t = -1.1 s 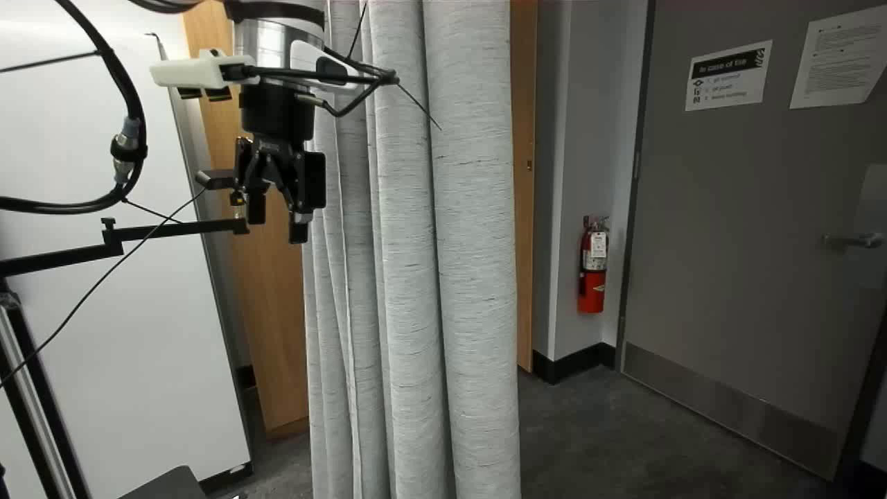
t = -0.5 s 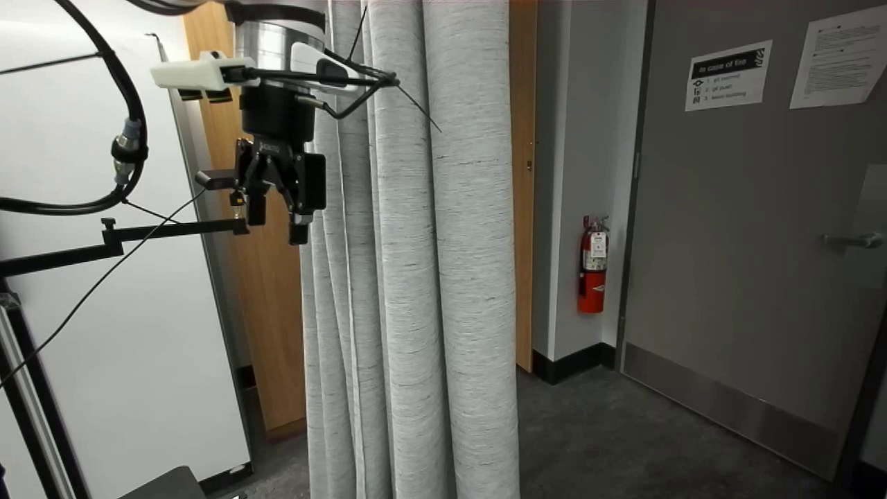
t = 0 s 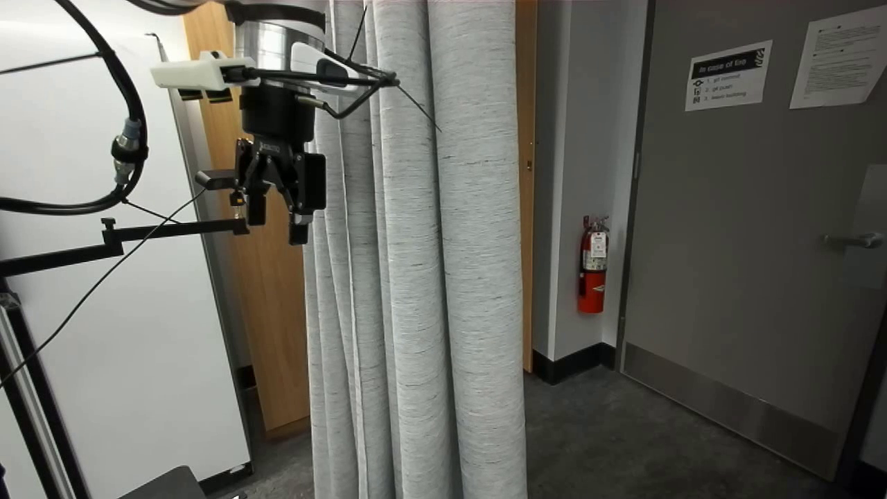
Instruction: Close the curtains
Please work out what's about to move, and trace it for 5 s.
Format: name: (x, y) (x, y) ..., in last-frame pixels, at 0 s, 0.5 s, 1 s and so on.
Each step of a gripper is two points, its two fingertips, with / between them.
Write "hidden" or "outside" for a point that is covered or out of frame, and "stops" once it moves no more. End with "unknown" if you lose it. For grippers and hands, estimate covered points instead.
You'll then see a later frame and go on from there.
black robot gripper: (256, 223)/(298, 243) (256, 223)/(298, 243) (260, 225)/(301, 244) (283, 218)/(330, 229) (330, 204)/(388, 200) (397, 190)/(467, 168) (438, 184)/(507, 156) (439, 170)/(503, 137) (434, 162)/(488, 130) (442, 165)/(477, 143) (451, 161)/(472, 148)

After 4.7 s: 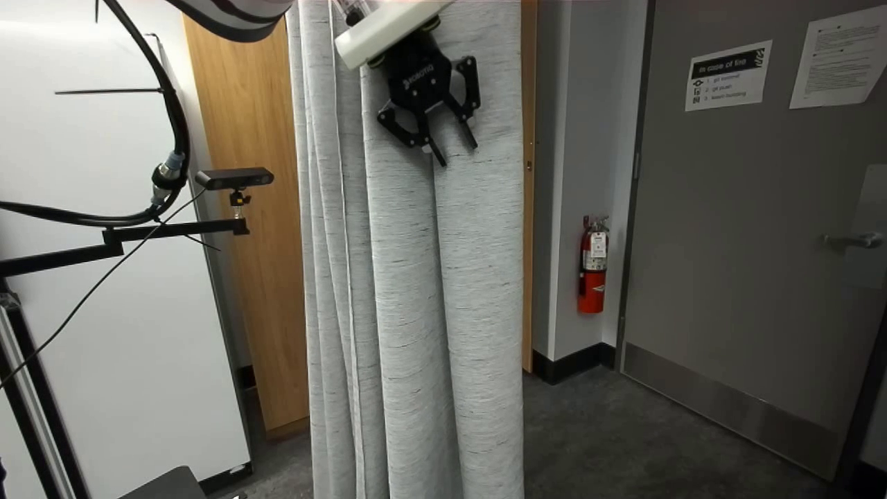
gray fabric curtain: (413, 244) (414, 245) (415, 245) (425, 245) (465, 244) (567, 247) (583, 247) (593, 247) stops
black robot gripper: (445, 165)/(474, 147) (454, 160)/(471, 149) (464, 156)/(471, 151) (497, 151)/(505, 147) (578, 121)/(590, 115) outside outside outside outside outside outside

